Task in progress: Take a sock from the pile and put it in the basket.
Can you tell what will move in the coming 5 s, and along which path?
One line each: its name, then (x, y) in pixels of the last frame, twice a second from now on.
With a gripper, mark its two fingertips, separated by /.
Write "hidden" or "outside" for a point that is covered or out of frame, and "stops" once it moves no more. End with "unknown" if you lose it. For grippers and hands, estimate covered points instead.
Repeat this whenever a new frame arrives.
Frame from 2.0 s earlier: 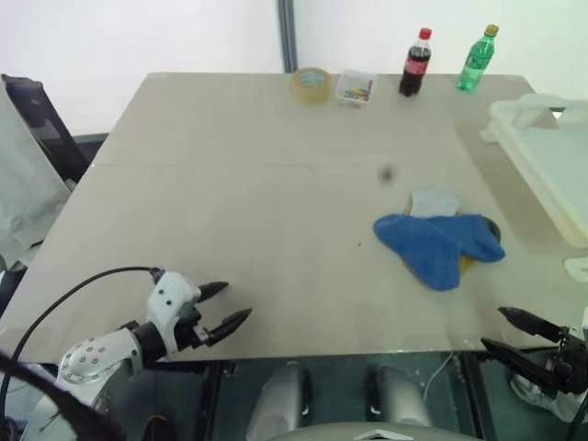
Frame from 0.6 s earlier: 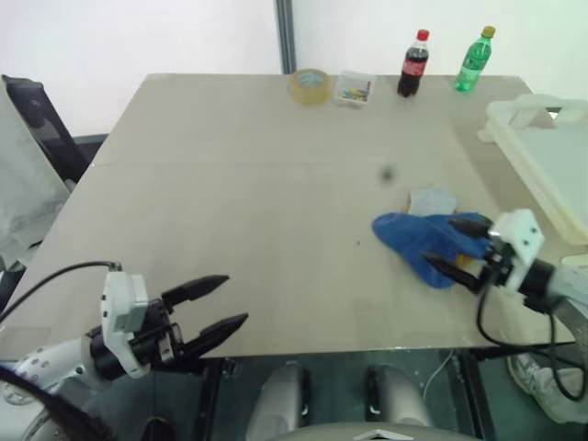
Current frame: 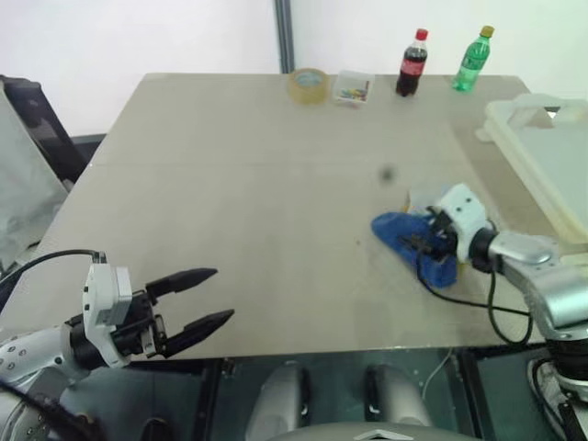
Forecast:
blue sock: (420, 249) (416, 246) (407, 243) (335, 243) (307, 255) (307, 268) (312, 266) (317, 263) stops
blue sock: (456, 235) (456, 235) (449, 233) (443, 232) stops
left gripper: (218, 270)/(234, 311) (220, 268)/(237, 308) (222, 268)/(240, 307) (221, 269)/(239, 309) (221, 273)/(240, 311) (222, 267)/(241, 305) (221, 266)/(239, 304) (227, 261)/(245, 299) (230, 257)/(247, 295) stops
right gripper: (424, 209)/(399, 238) (455, 234)/(431, 254) (430, 240)/(427, 243) (353, 240)/(350, 244) (330, 246)/(329, 251) (331, 249)/(331, 255) (334, 232)/(337, 262) (393, 208)/(383, 246) (424, 217)/(412, 237) (422, 221)/(417, 229) (429, 210)/(409, 237)

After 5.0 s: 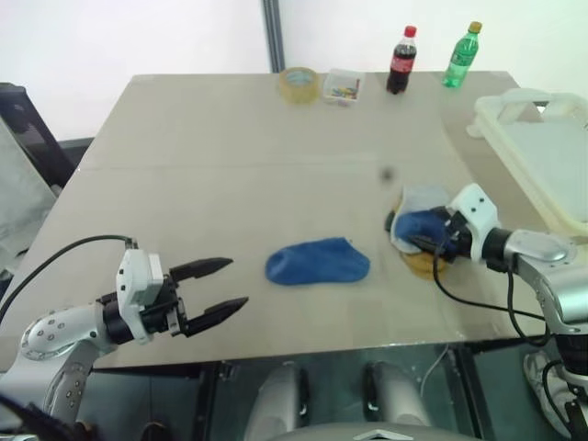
blue sock: (443, 232) (422, 225) (390, 215) (334, 208) (301, 206) (305, 206) (305, 205) (306, 204) (308, 214) (310, 235) (314, 251)
left gripper: (233, 260)/(249, 298) (233, 259)/(249, 296) (231, 258)/(247, 295) (220, 254)/(238, 290) (212, 228)/(234, 257) (237, 194)/(259, 218) (262, 184)/(281, 208) (269, 192)/(280, 207) (269, 215)/(271, 218) (262, 243)/(264, 247) (269, 255)/(271, 259)
right gripper: (430, 209)/(409, 238) (409, 211)/(394, 232) (375, 208)/(368, 218) (317, 208)/(314, 213) (305, 209)/(302, 213) (339, 207)/(336, 211) (340, 210)/(337, 214) (342, 211)/(340, 215) (348, 217)/(345, 221) (360, 231)/(358, 234) (365, 253)/(362, 257)

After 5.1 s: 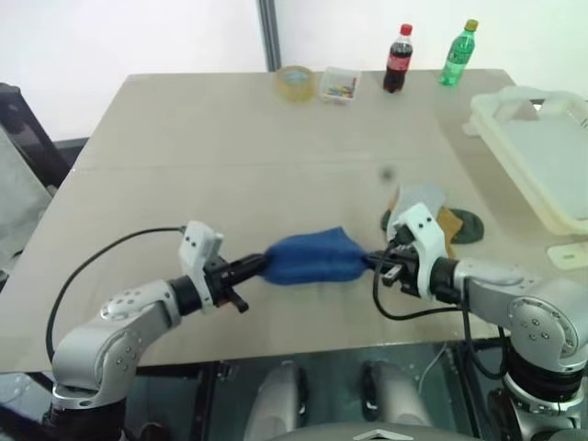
blue sock: (317, 263) (317, 263) (316, 261) (314, 258) (315, 255) (315, 257) (319, 255) (322, 254) (325, 253) (328, 253) (331, 262)
blue sock: (314, 253) (314, 258) (314, 257) (315, 253) (318, 247) (315, 253) (319, 252) (322, 252) (325, 251) (328, 252) (330, 260)
left gripper: (270, 256)/(272, 260) (273, 264)/(275, 267) (276, 260)/(277, 264) (278, 252)/(280, 256) (281, 241)/(283, 245) (279, 256)/(281, 260) (278, 244)/(285, 251) (257, 230)/(280, 250) (277, 233)/(297, 252) (293, 241)/(312, 260) (298, 259)/(316, 278)
right gripper: (366, 256)/(363, 260) (364, 262)/(361, 266) (368, 255)/(355, 269) (372, 248)/(347, 271) (368, 239)/(342, 262) (362, 220)/(331, 244) (350, 229)/(325, 256) (351, 215)/(328, 250) (364, 199)/(341, 236) (376, 207)/(350, 244) (372, 227)/(344, 254)

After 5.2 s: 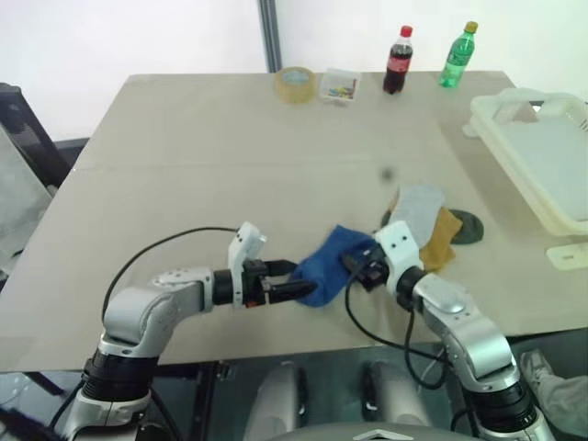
blue sock: (332, 266) (332, 266) (332, 266) (336, 262) (341, 257) (350, 254) (359, 247) (358, 248) (354, 251) (349, 255) (376, 232)
blue sock: (331, 264) (331, 264) (331, 264) (335, 260) (340, 255) (349, 252) (358, 245) (358, 247) (354, 250) (349, 254) (376, 231)
left gripper: (300, 266)/(317, 285) (299, 266)/(315, 284) (296, 258)/(315, 276) (309, 256)/(324, 270) (327, 257)/(335, 266) (348, 250)/(352, 254) (362, 239)/(366, 243) (365, 242)/(369, 246) (357, 246)/(360, 249) (348, 248)/(352, 251) (342, 237)/(350, 252)
right gripper: (370, 235)/(341, 257) (370, 230)/(339, 255) (369, 234)/(338, 260) (368, 234)/(340, 262) (367, 233)/(342, 263) (372, 232)/(350, 264) (404, 244)/(380, 265) (379, 240)/(369, 251) (367, 241)/(363, 247) (360, 246)/(358, 251) (390, 225)/(387, 229)

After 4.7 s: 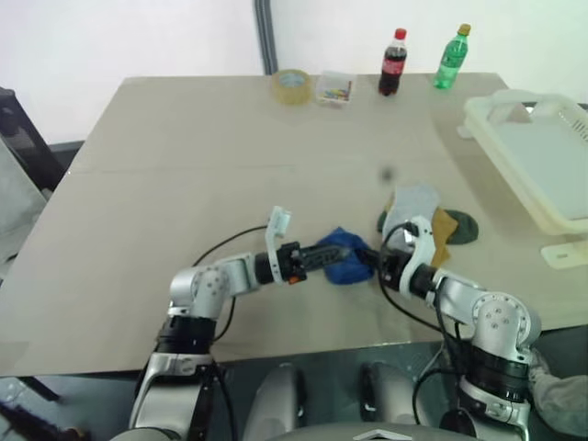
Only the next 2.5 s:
blue sock: (346, 256) (396, 215) (468, 168) (567, 158) (565, 172) (565, 172)
blue sock: (346, 255) (396, 214) (468, 167) (567, 157) (565, 171) (565, 171)
left gripper: (346, 248)/(350, 252) (339, 230)/(350, 252) (336, 209)/(354, 248) (345, 176)/(365, 220) (342, 173)/(363, 215) (295, 224)/(318, 256)
right gripper: (357, 249)/(356, 254) (411, 209)/(409, 213) (488, 164)/(485, 169) outside outside (447, 230)/(435, 238)

